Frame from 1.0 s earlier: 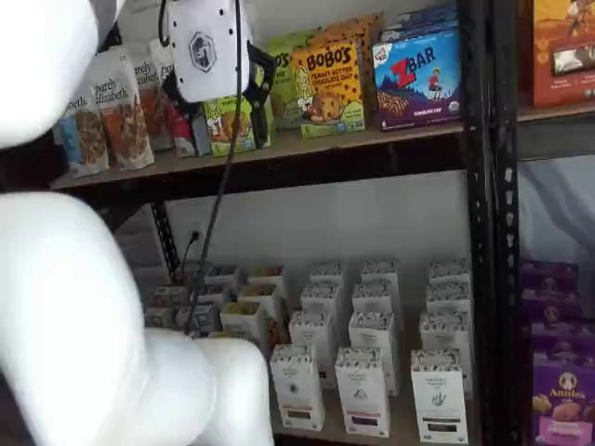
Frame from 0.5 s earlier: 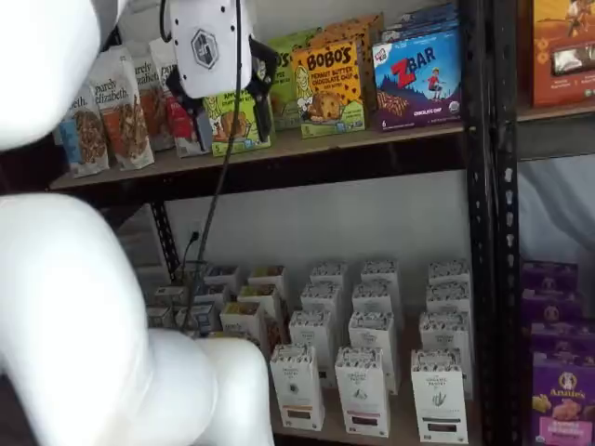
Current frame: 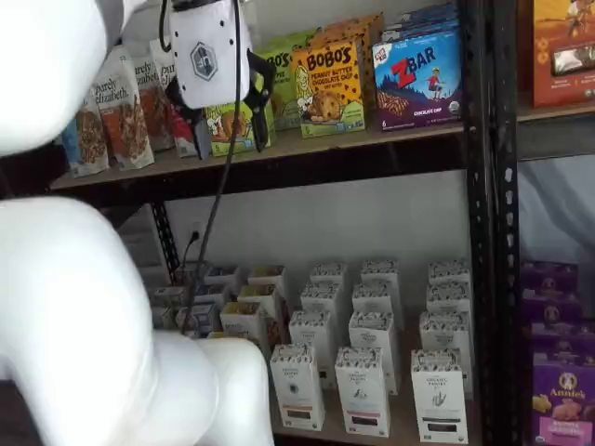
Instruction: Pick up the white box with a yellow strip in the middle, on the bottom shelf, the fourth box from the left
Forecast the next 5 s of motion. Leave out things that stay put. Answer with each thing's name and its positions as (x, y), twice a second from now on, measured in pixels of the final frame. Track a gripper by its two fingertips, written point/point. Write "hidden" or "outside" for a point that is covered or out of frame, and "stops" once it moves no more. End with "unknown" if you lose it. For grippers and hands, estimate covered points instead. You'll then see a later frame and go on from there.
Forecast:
gripper: (207, 146)/(260, 139) (214, 170)/(264, 163) (227, 197)/(274, 190) (226, 225)/(271, 220) (223, 252)/(266, 249) (222, 269)/(263, 269) (226, 283)/(265, 280) (227, 288)/(265, 287) (233, 306)/(270, 304) (233, 338)/(268, 338) (237, 354)/(271, 356)

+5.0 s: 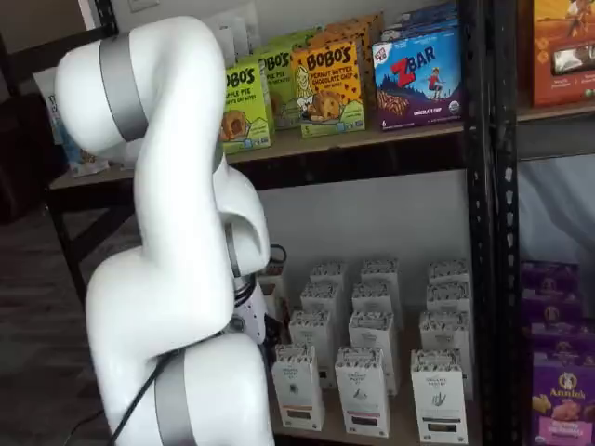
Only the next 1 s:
gripper: (237, 354)/(271, 356) (245, 358)/(279, 359) (252, 357)/(285, 357)

